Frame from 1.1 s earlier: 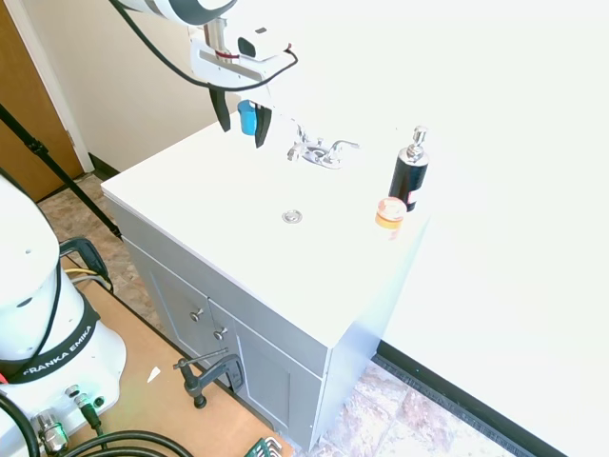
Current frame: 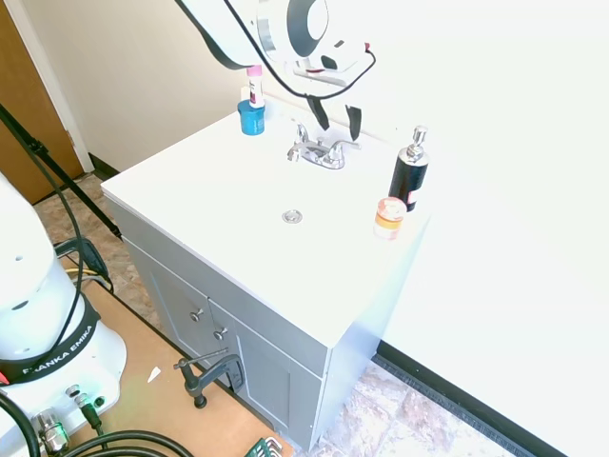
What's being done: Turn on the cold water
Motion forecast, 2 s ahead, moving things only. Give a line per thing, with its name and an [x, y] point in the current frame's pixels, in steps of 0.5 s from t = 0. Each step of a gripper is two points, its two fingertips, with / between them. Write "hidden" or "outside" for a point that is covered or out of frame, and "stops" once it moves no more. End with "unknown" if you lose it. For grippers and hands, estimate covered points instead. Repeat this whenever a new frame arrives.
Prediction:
gripper: [355, 122]/[329, 114] [372, 125]/[346, 119] [378, 132]/[353, 127] [370, 144]/[344, 138] [360, 133]/[334, 124]

